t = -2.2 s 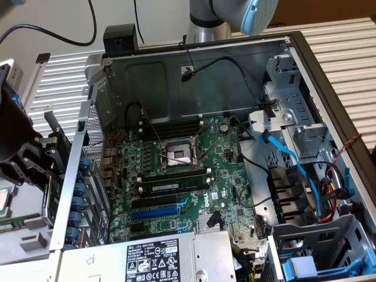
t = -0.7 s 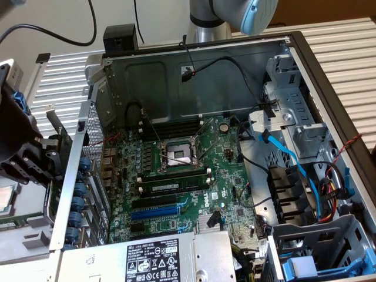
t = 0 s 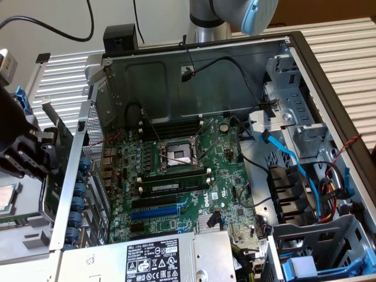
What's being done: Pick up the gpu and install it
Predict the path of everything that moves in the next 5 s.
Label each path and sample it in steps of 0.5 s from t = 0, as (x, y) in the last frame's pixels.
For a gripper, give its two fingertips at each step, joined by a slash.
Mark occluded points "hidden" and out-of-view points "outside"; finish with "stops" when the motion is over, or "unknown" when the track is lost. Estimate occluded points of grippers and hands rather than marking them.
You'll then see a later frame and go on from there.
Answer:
black two-finger gripper: (48, 183)/(55, 180) (45, 180)/(54, 176) (42, 176)/(53, 173) (39, 173)/(52, 169) (37, 170)/(51, 166) (35, 168)/(50, 164) (34, 169)/(52, 164) (32, 171)/(54, 166) (30, 174)/(57, 169) (29, 177)/(60, 171) (31, 180)/(62, 174)

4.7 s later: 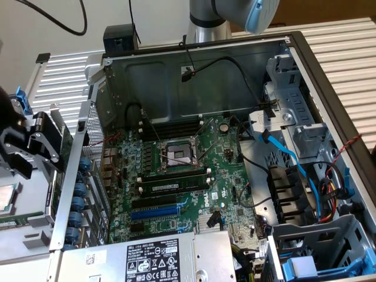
black two-finger gripper: (28, 178)/(61, 172) (34, 181)/(61, 176) (40, 185)/(60, 180) (39, 189)/(60, 183) (41, 188)/(61, 183) (45, 185)/(63, 180) (50, 181)/(65, 176) (50, 182)/(64, 178) (50, 183)/(64, 179) stops

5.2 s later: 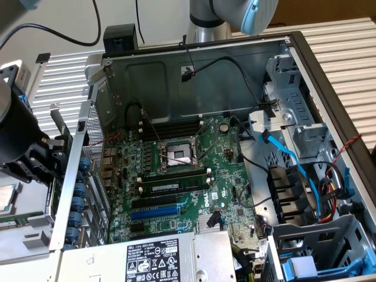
green graphics card: (59, 176) (59, 176) (58, 176) (57, 173) (55, 167) (52, 156) (54, 171) (55, 177) stops
black two-finger gripper: (50, 186)/(63, 182) (51, 186)/(61, 182) (51, 185)/(60, 182) (50, 181)/(58, 178) (48, 175)/(57, 172) (46, 169)/(57, 166) (45, 170)/(54, 164) (45, 170)/(53, 163) (45, 170)/(52, 162) (39, 173)/(48, 167) (33, 175)/(43, 171)

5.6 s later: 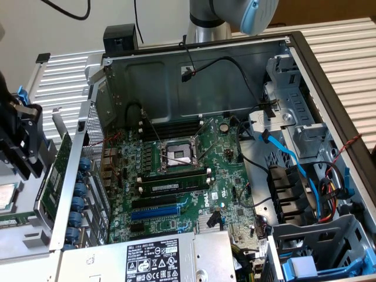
black two-finger gripper: (26, 179)/(38, 176) (27, 178)/(38, 176) (27, 178)/(39, 175) (27, 176)/(40, 174) (29, 169)/(42, 166) (28, 165)/(46, 160) (26, 163)/(51, 156) (26, 164)/(51, 156) (25, 165)/(52, 157) (25, 166)/(52, 158) (25, 170)/(52, 163)

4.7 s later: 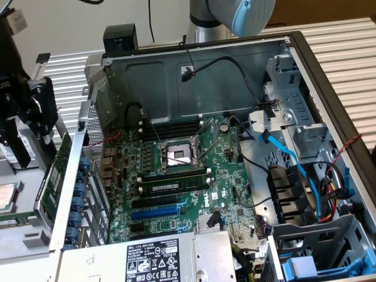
black two-finger gripper: (25, 166)/(52, 158) (26, 172)/(52, 166) (27, 178)/(52, 173) (28, 182)/(53, 178) (31, 181)/(55, 178) (33, 179)/(57, 176) (34, 181)/(58, 179) (37, 185)/(60, 183) (40, 187)/(61, 185) stops

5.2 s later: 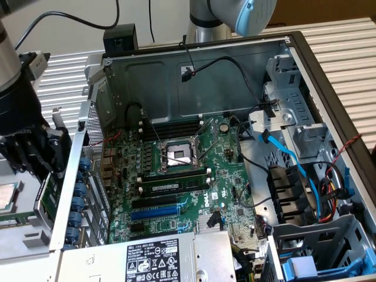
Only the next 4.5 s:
black two-finger gripper: (43, 186)/(61, 186) (45, 186)/(60, 186) (48, 185)/(59, 186) (48, 185)/(59, 186) (48, 183)/(58, 184) (46, 180)/(57, 181) (44, 177)/(55, 177) (44, 177)/(55, 177) (45, 179)/(56, 179) (46, 181)/(58, 181)

